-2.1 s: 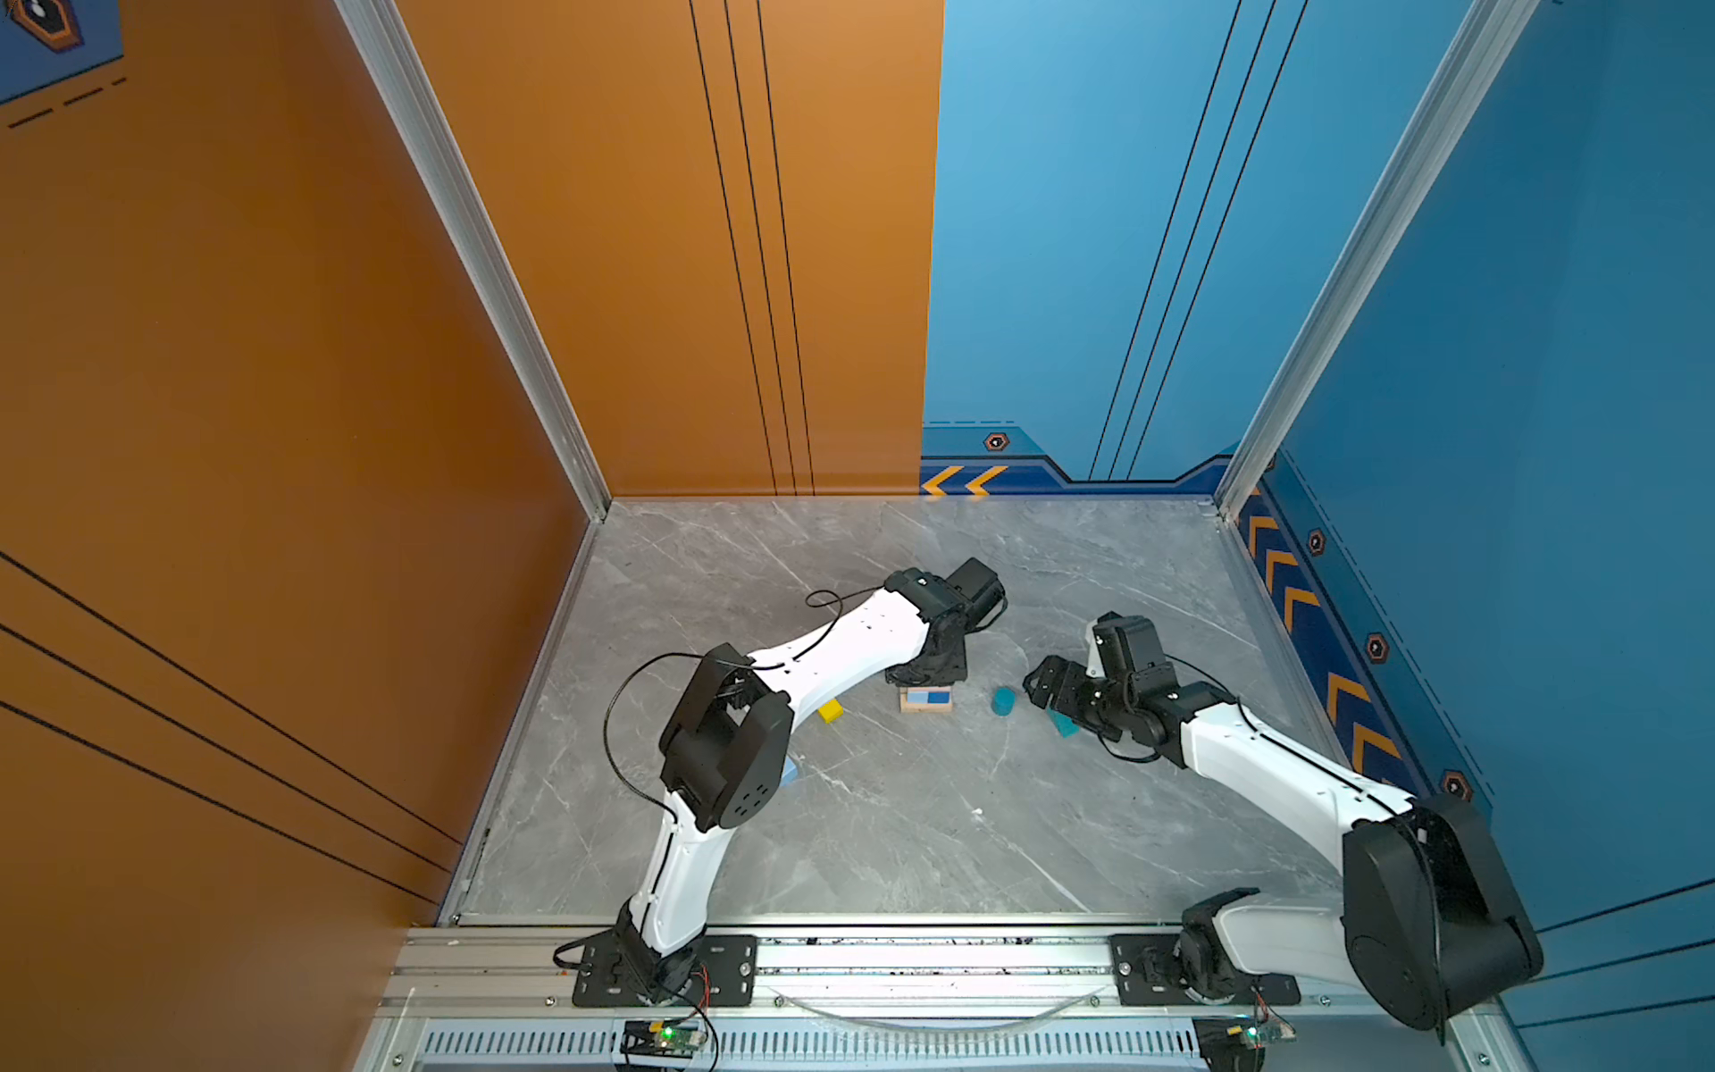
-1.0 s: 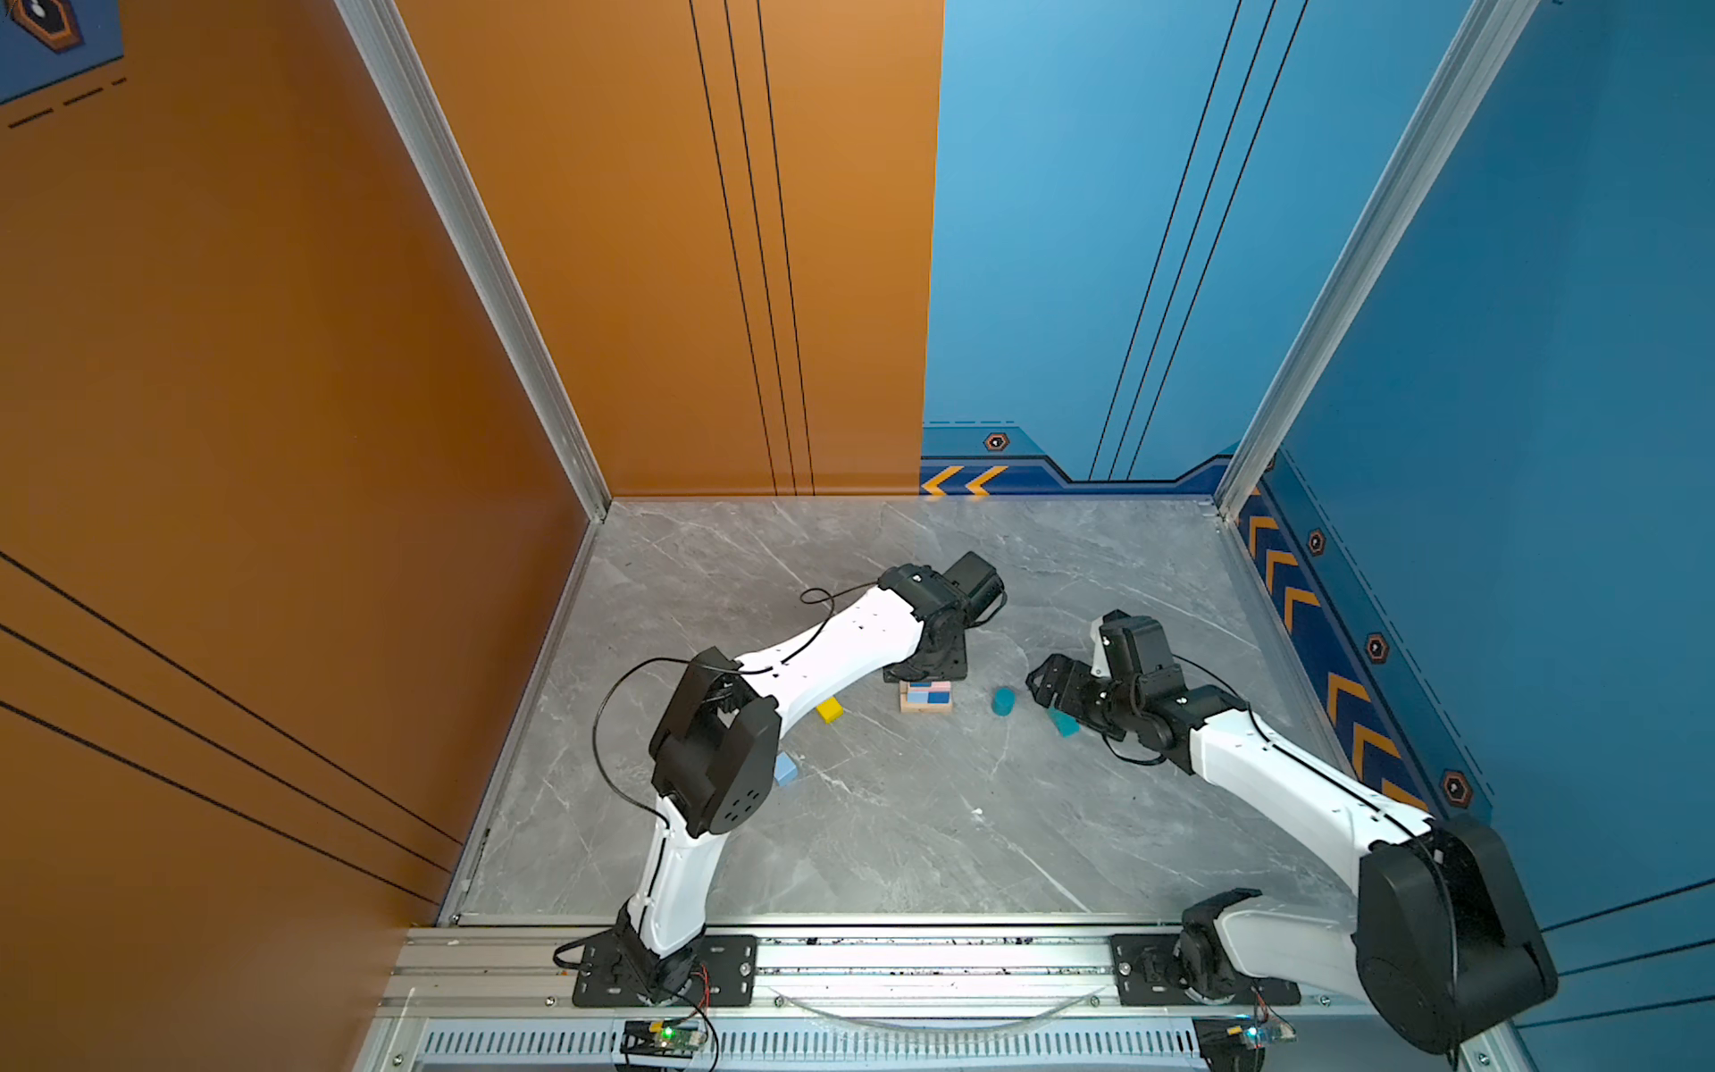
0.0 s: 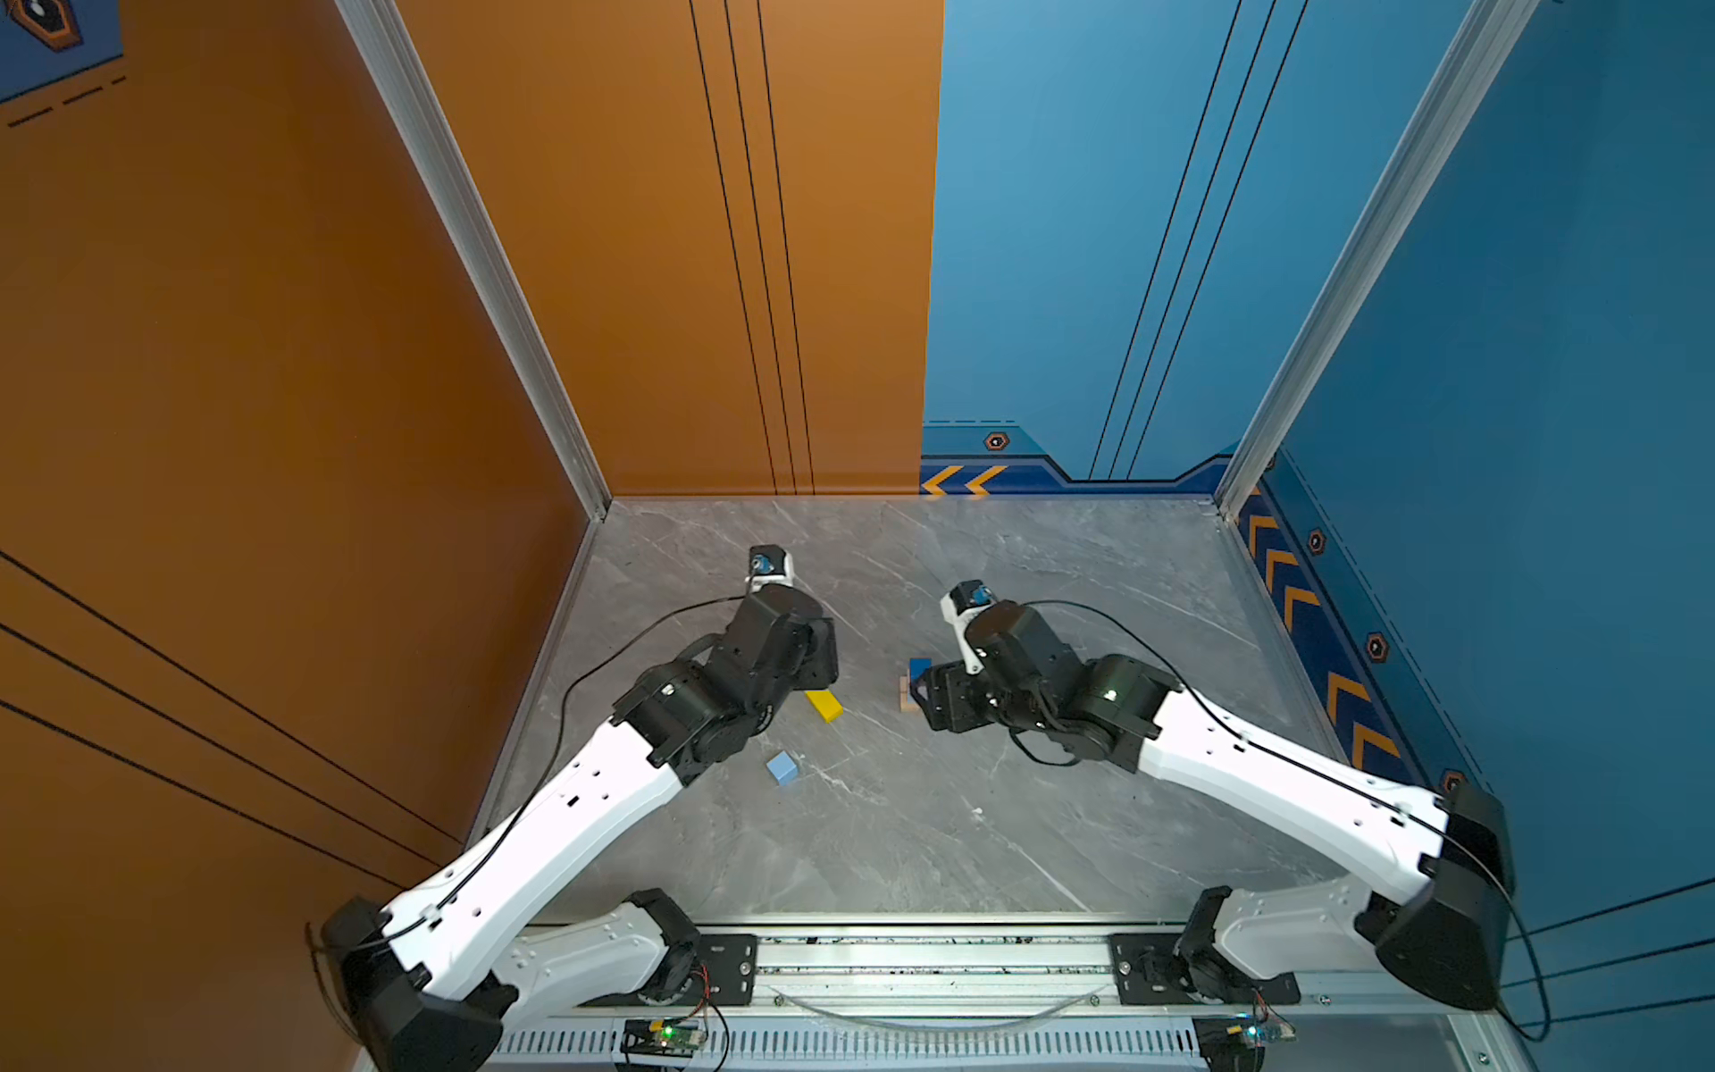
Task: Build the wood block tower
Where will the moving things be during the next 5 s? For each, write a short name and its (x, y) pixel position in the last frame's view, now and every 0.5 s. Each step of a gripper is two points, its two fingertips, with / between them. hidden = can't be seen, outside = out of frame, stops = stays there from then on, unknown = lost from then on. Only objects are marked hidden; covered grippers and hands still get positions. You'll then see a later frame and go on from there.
robot's left gripper: (775, 630)/(827, 628) (669, 678)/(723, 664) (611, 698)/(667, 673) (615, 698)/(672, 673) (617, 698)/(675, 672) (617, 698)/(675, 672) (626, 696)/(684, 673) (719, 676)/(770, 668) (809, 671)/(851, 671) (839, 672)/(880, 675) (844, 672)/(884, 675)
robot's right gripper: (912, 691)/(958, 679) (781, 757)/(829, 727) (763, 790)/(807, 757) (767, 777)/(800, 753) (772, 773)/(793, 758) (777, 772)/(792, 761) (790, 733)/(807, 722) (885, 680)/(905, 672) (953, 669)/(972, 665) stops

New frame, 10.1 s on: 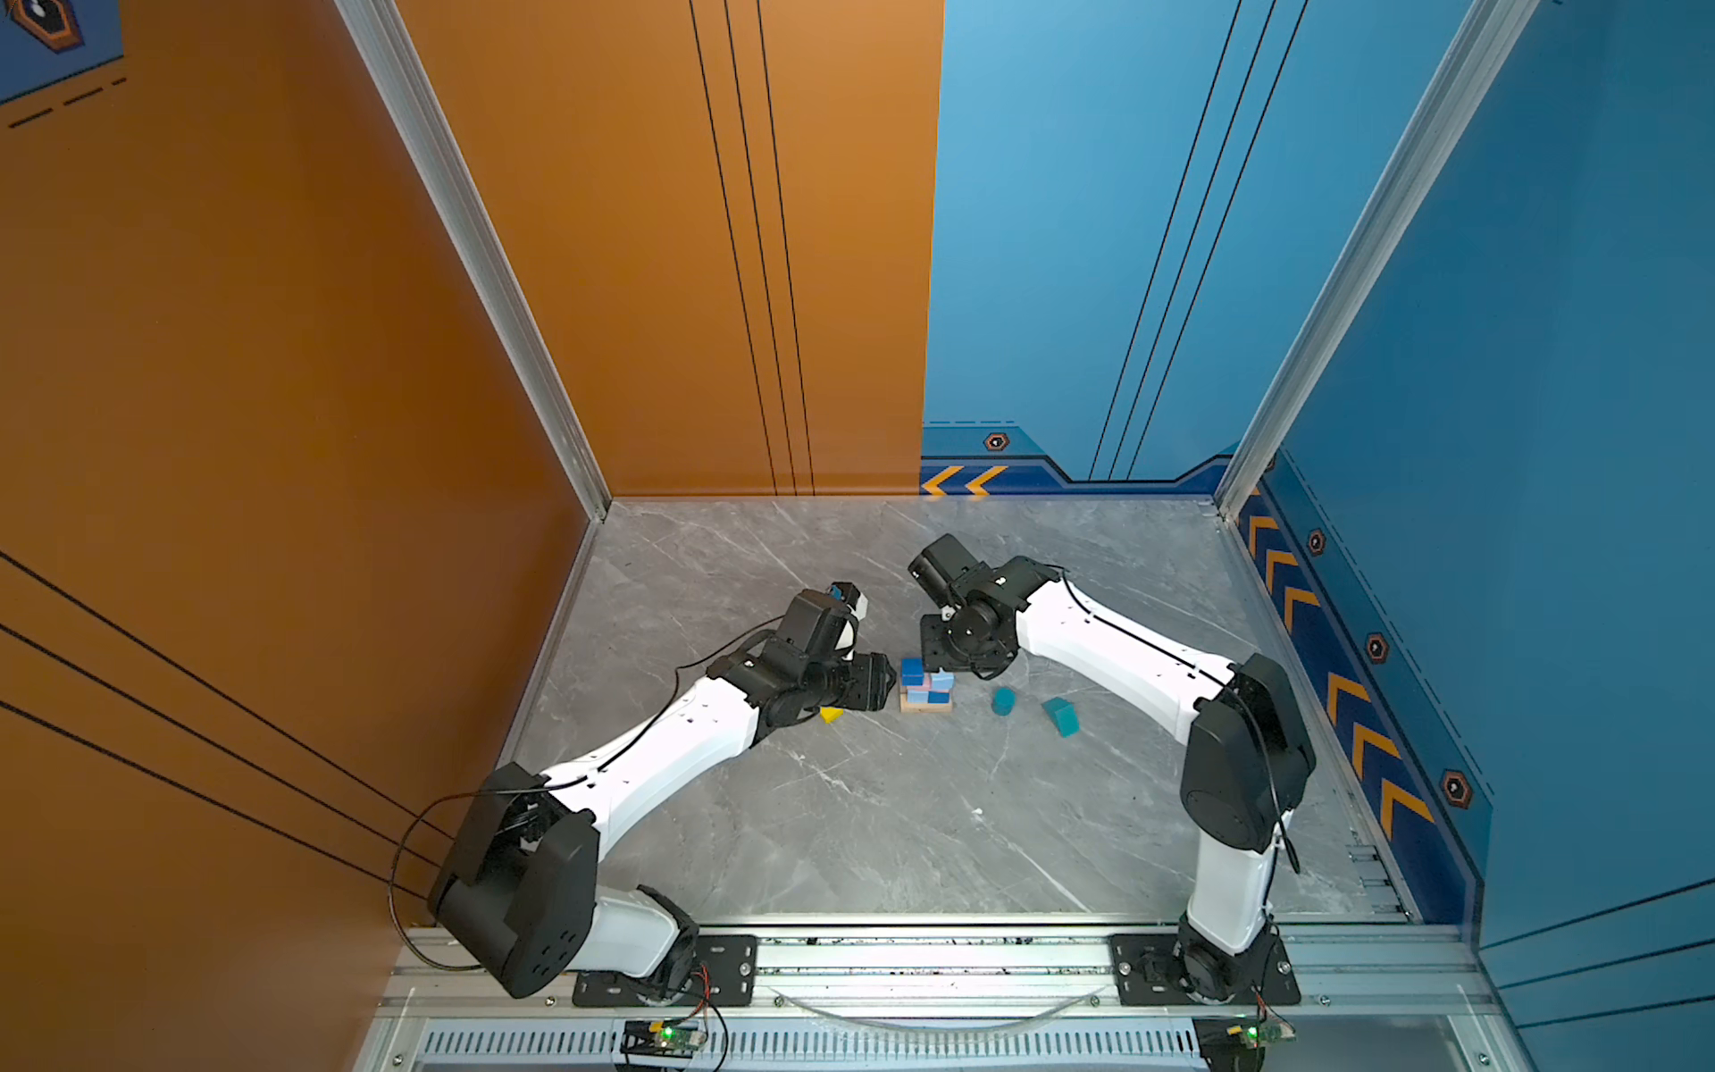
robot's left gripper: (856, 674)/(895, 679) (878, 658)/(911, 661) (895, 663)/(921, 665) (899, 667)/(920, 669) (906, 668)/(925, 669) (906, 669)/(925, 670) (909, 671)/(928, 672) (910, 669)/(930, 670) (907, 671)/(933, 672) (900, 665)/(933, 668) (884, 653)/(917, 655)
robot's right gripper: (928, 658)/(963, 658) (963, 650)/(985, 651) (969, 658)/(980, 661) (955, 658)/(965, 661) (948, 662)/(963, 667) (942, 665)/(957, 671) (939, 667)/(953, 672) (938, 669)/(951, 675) (935, 669)/(955, 678) (941, 657)/(969, 668) (961, 702)/(961, 702)

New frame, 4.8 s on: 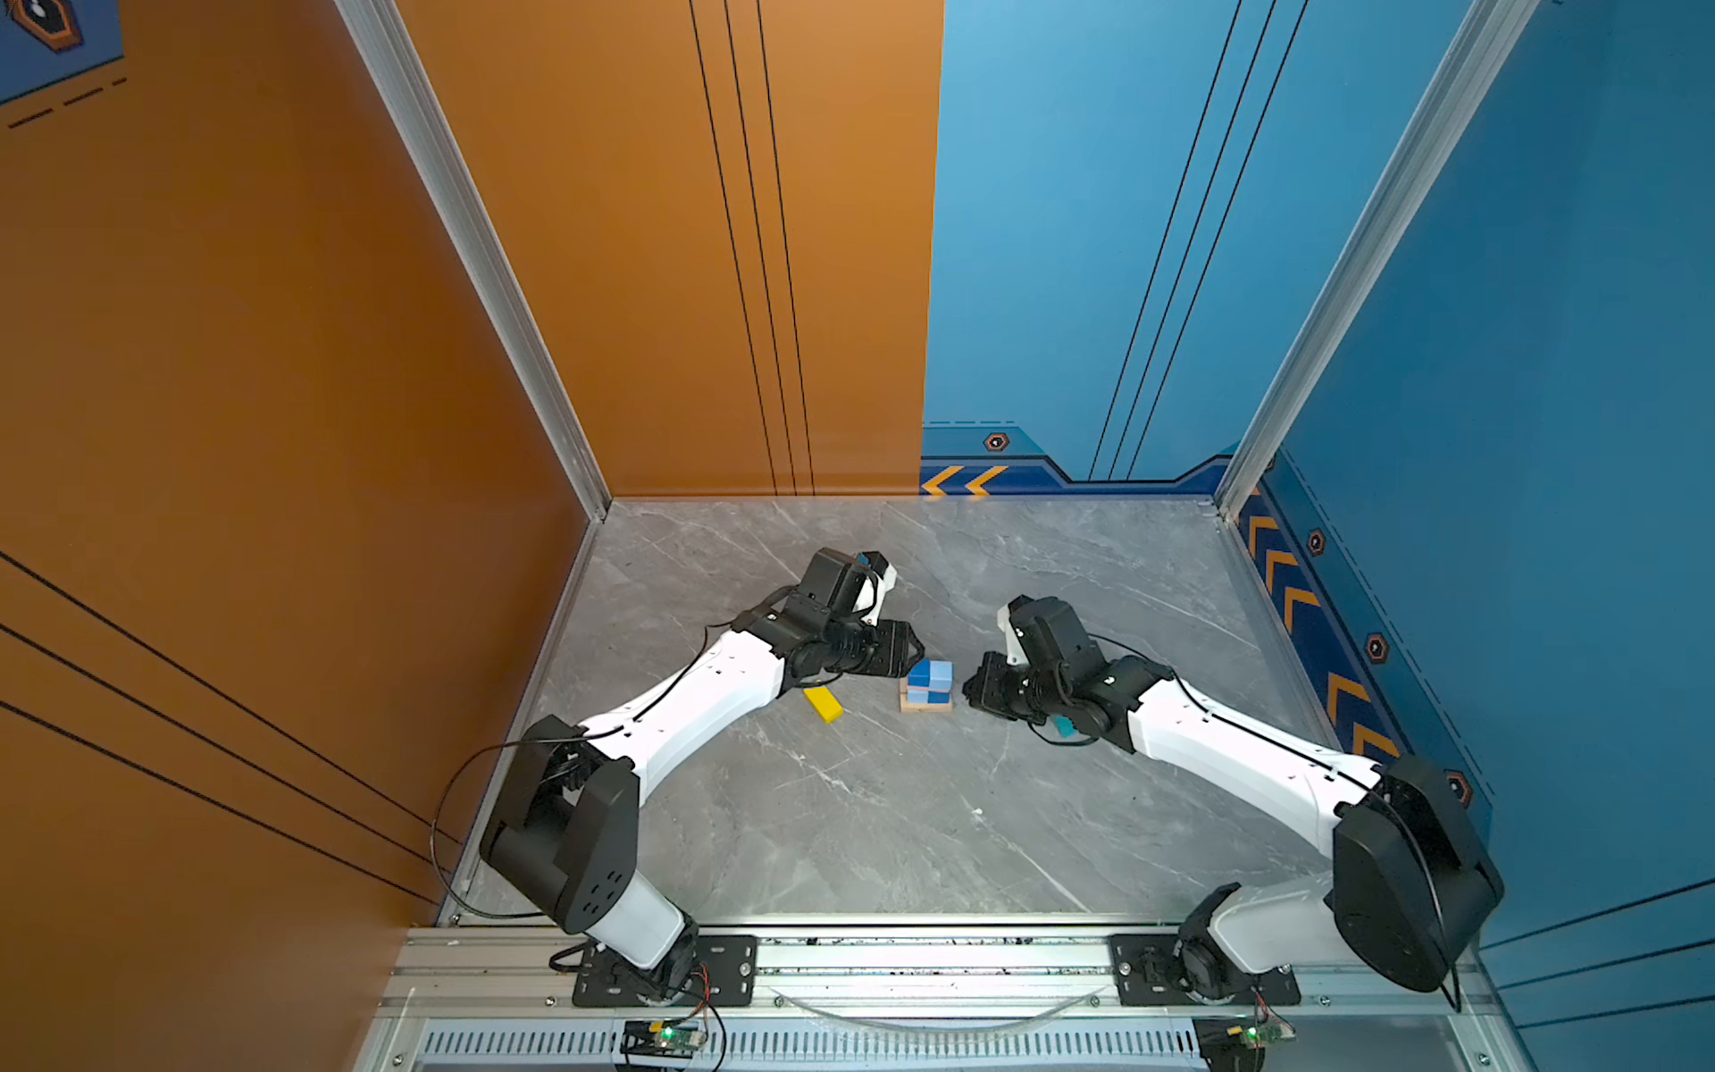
robot's left gripper: (889, 650)/(922, 652) (881, 654)/(914, 656) (880, 655)/(913, 657) (880, 656)/(913, 657) (880, 657)/(912, 658) (880, 657)/(912, 658) (880, 657)/(912, 658) (880, 657)/(912, 658) (876, 665)/(902, 665) stops
robot's right gripper: (964, 690)/(965, 690) (950, 707)/(950, 707) (943, 704)/(943, 704) (942, 704)/(942, 705) (939, 700)/(939, 701) (938, 695)/(939, 695) (936, 694)/(937, 694) (935, 693)/(935, 693) (954, 690)/(954, 690) (998, 695)/(999, 695) (1010, 698)/(1011, 699)

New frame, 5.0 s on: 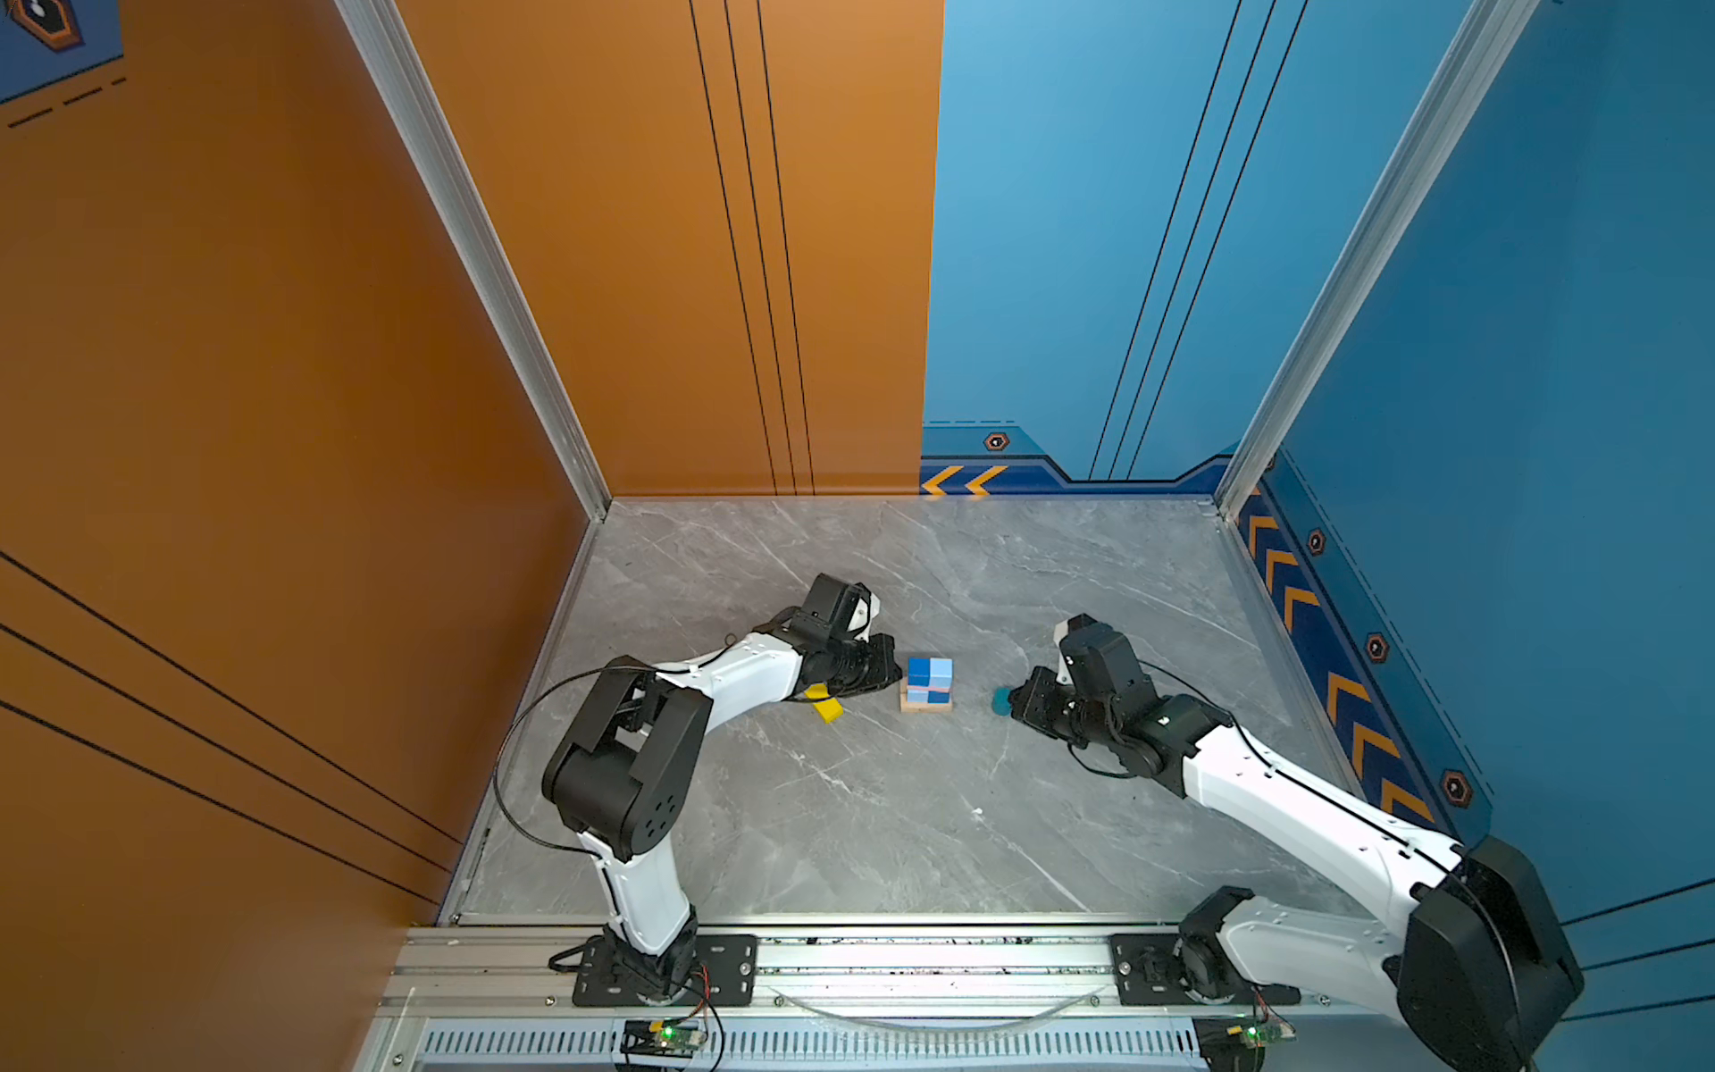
robot's left gripper: (900, 674)/(900, 674) (903, 674)/(903, 674) (905, 676)/(905, 675) (906, 679)/(907, 679) (907, 680)/(907, 680) (892, 680)/(893, 679) (823, 689)/(848, 685) (798, 730)/(843, 720) (795, 722)/(842, 708) (812, 697)/(846, 686) (829, 697)/(848, 697)
robot's right gripper: (1010, 698)/(1011, 699) (1010, 699)/(1011, 699) (1010, 700)/(1010, 700) (1009, 701)/(1010, 701) (1008, 701)/(1008, 701) (1008, 700)/(1008, 701) (1012, 703)/(1013, 703) (1039, 701)/(1039, 702) (1051, 704)/(1052, 705) stops

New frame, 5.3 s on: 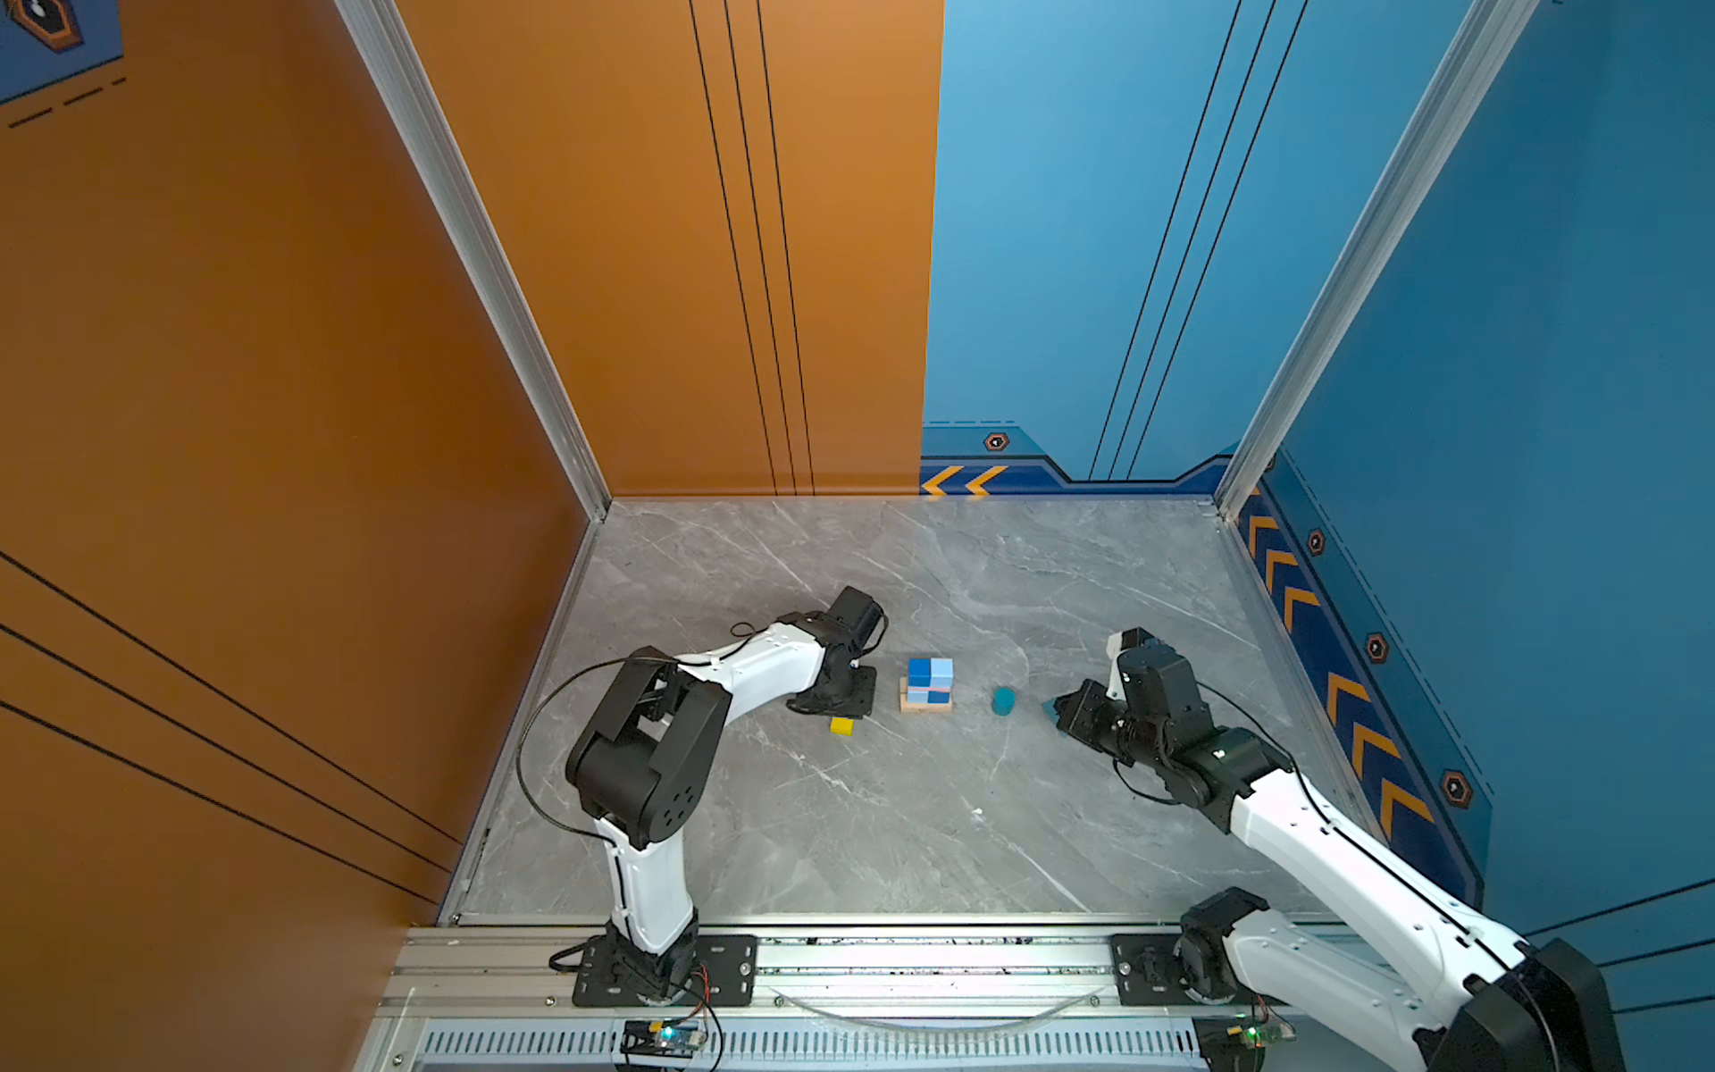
robot's left gripper: (840, 707)/(859, 709) (845, 731)/(864, 737) (825, 742)/(866, 755) (796, 682)/(846, 688) (716, 684)/(764, 673) (661, 699)/(709, 679) (644, 707)/(690, 686) stops
robot's right gripper: (1056, 705)/(1057, 705) (1054, 706)/(1055, 706) (1047, 708)/(1053, 711) (975, 682)/(1017, 684) (835, 720)/(881, 682) (814, 786)/(846, 732) (829, 763)/(860, 717) stops

